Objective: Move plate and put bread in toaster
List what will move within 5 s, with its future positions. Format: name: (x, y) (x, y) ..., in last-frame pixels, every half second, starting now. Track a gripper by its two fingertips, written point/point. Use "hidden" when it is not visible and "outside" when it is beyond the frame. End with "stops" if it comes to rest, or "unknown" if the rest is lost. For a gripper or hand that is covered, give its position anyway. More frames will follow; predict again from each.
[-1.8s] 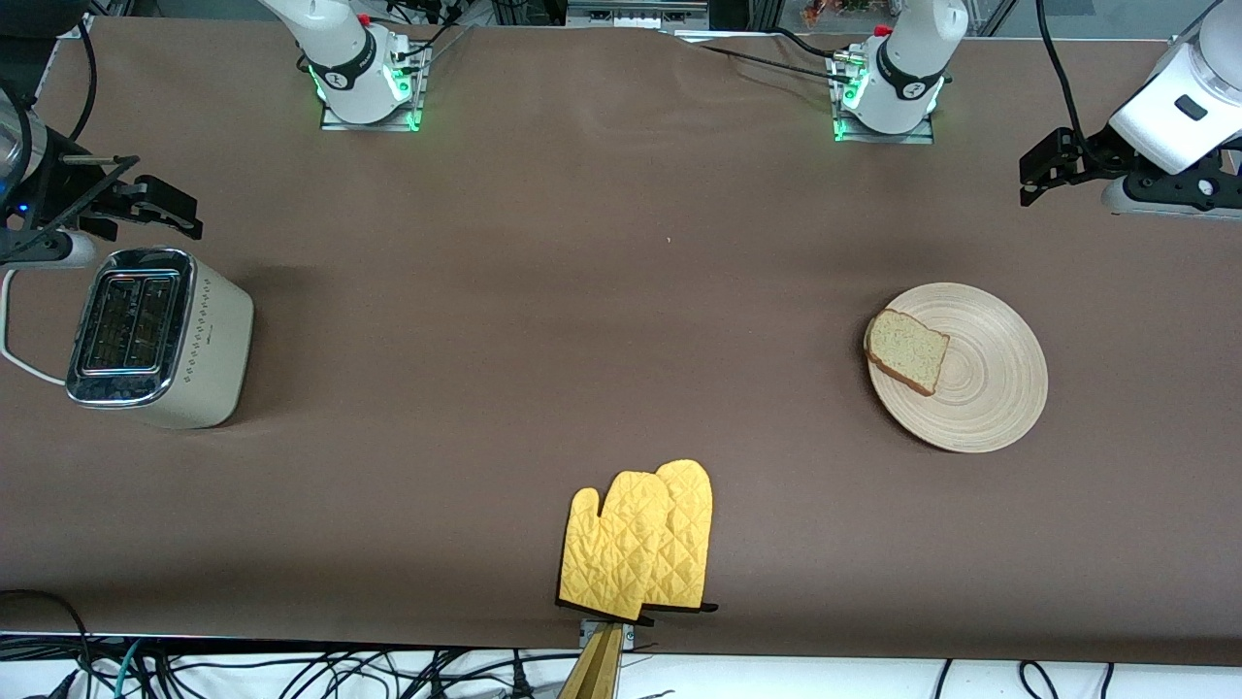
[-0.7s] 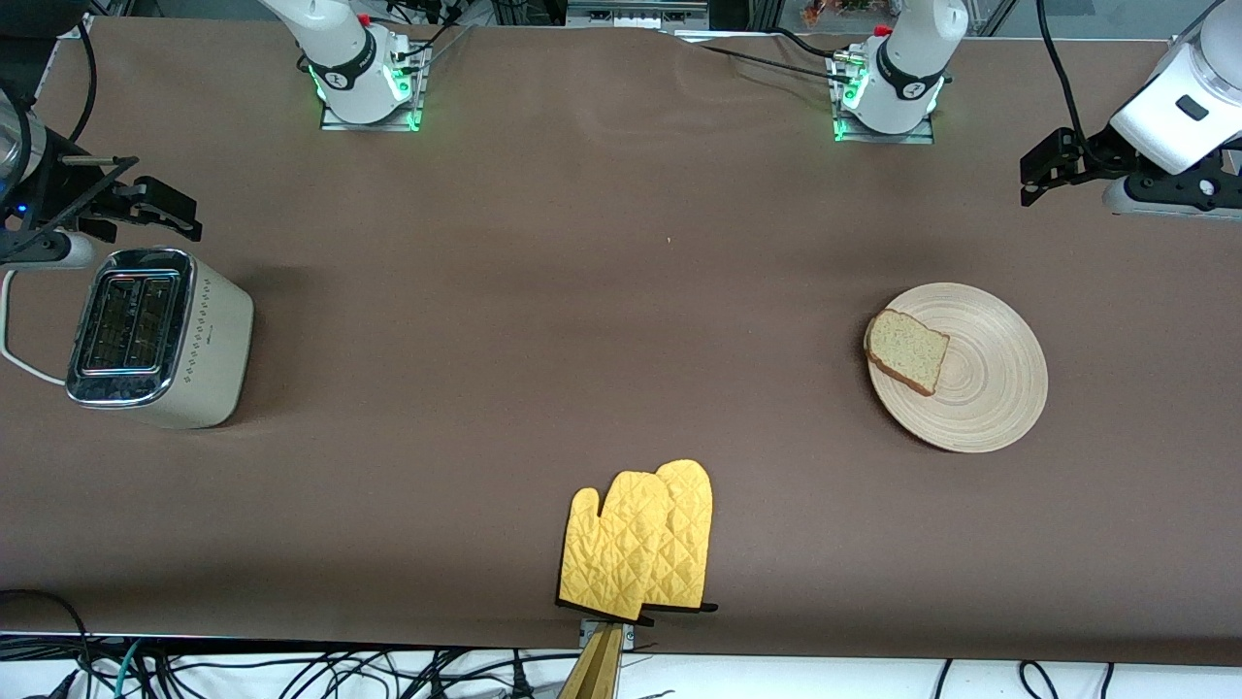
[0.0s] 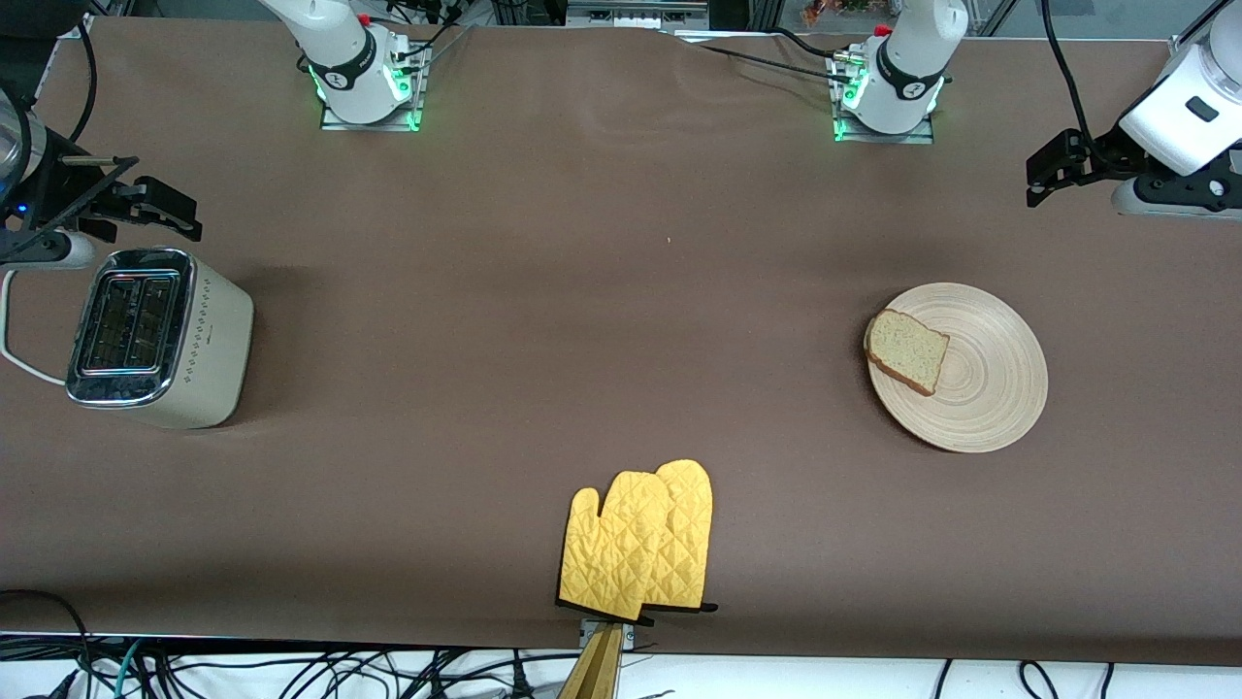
robot's left gripper: (1032, 199)/(1115, 205) (1048, 194)/(1135, 200) (1039, 195)/(1125, 201) (1048, 206)/(1135, 210) (1080, 210)/(1166, 211) (1090, 221)/(1174, 223) (1089, 282)/(1152, 287) (1062, 309)/(1101, 320) (1066, 312)/(1087, 328) (1051, 325)/(1066, 340) (1041, 337)/(1052, 352)

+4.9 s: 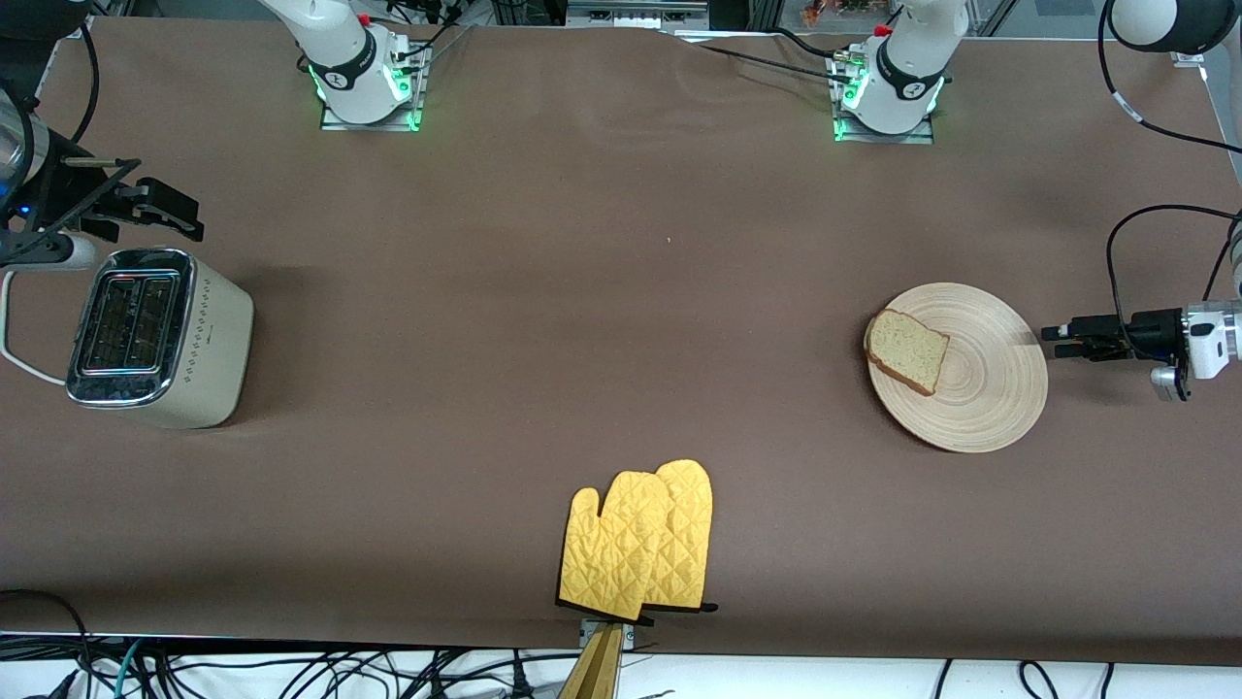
round wooden plate: (957, 367) (957, 367) (957, 367) (957, 367) (951, 364) (908, 369) (841, 378) (774, 387) (675, 395) (622, 390) (599, 386)
slice of bread: (906, 349) (906, 349) (906, 349) (906, 349) (899, 347) (855, 351) (787, 360) (718, 369) (618, 381) (570, 378) (550, 376)
robot's left gripper: (1043, 335)/(1055, 350) (1029, 345)/(1039, 359) (1011, 351)/(1017, 360) (1002, 353)/(1004, 356) (1003, 354)/(1004, 356) (982, 341)/(982, 343) (953, 352)/(953, 354) (852, 365)/(852, 365) (737, 377)/(738, 377) (655, 364)/(658, 364) (653, 365)/(656, 365)

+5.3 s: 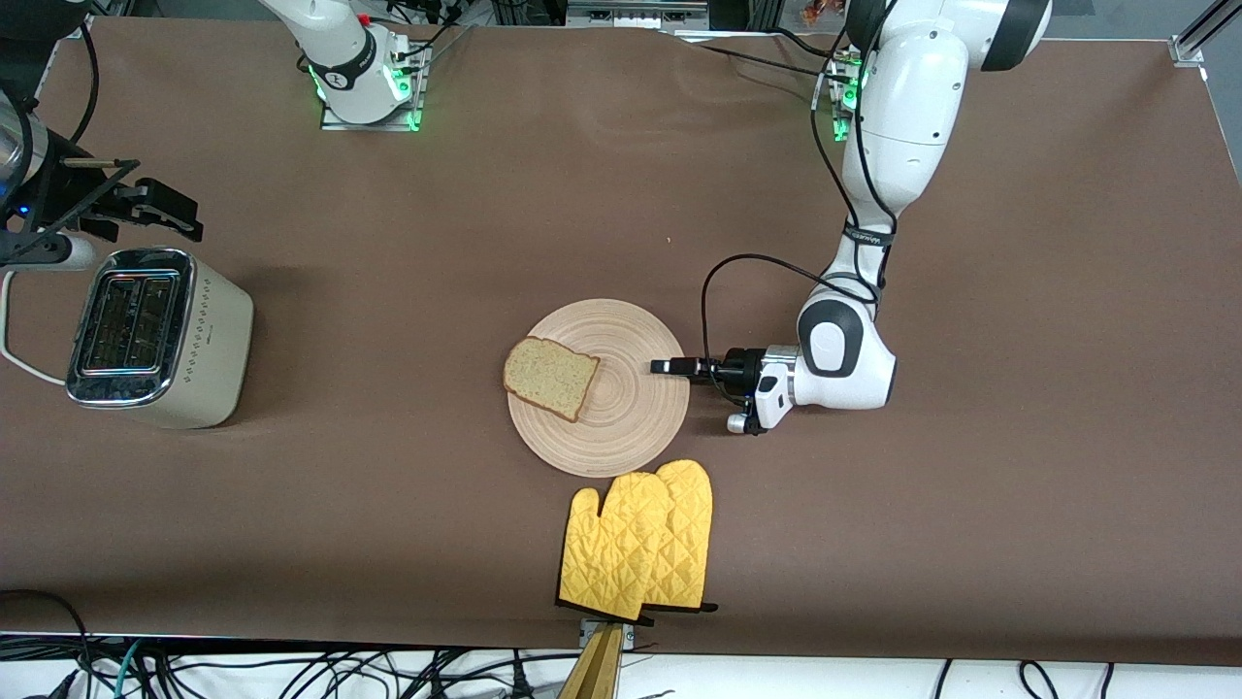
slice of bread: (551, 377) (555, 375) (555, 375) (555, 375) (555, 375) (555, 375) (555, 375) (551, 374) (547, 373) (455, 341) (321, 296)
robot's left gripper: (650, 365)/(659, 367) (695, 384)/(712, 388) (866, 373)/(893, 380) (981, 316)/(1038, 330) (1057, 278)/(1131, 291) (1037, 268)/(1118, 279) (1045, 268)/(1126, 274) (1045, 267)/(1126, 274) (1045, 267)/(1126, 273) (1044, 267)/(1125, 272) (1032, 263)/(1108, 268)
robot's right gripper: (119, 235)/(197, 234) (119, 235)/(197, 234) (121, 234)/(198, 234) (248, 260)/(314, 250) (374, 336)/(426, 335) (470, 359)/(510, 373) (501, 353)/(524, 361) (512, 357)/(515, 358) (512, 358)/(513, 358) (447, 320)/(449, 320) (275, 281)/(277, 281)

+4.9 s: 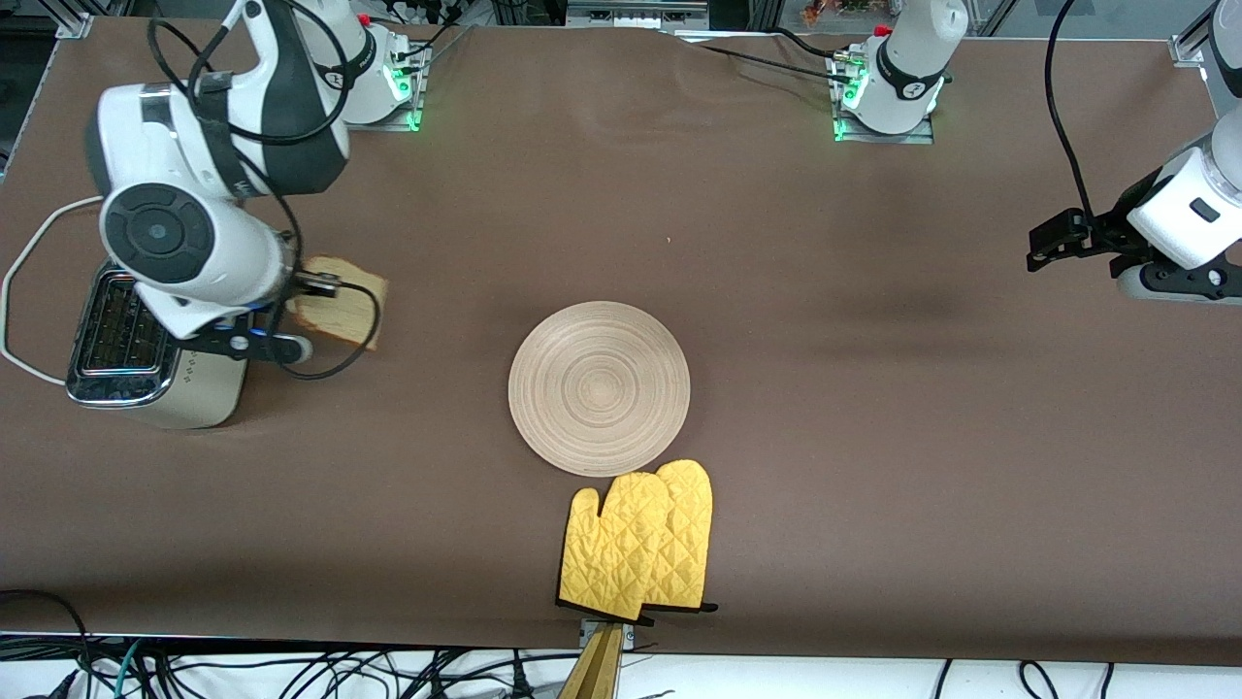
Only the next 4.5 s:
slice of bread: (338, 301) (194, 278) (114, 290) (118, 310) (123, 328) (127, 328) stops
robot's right gripper: (297, 285)/(299, 285) (123, 255)/(126, 255) (31, 284)/(34, 284) (47, 307)/(50, 308) (54, 309)/(57, 309) (50, 317)/(95, 318) (93, 310)/(177, 314) (100, 280)/(180, 282) (75, 261)/(151, 264) (94, 248)/(166, 250)

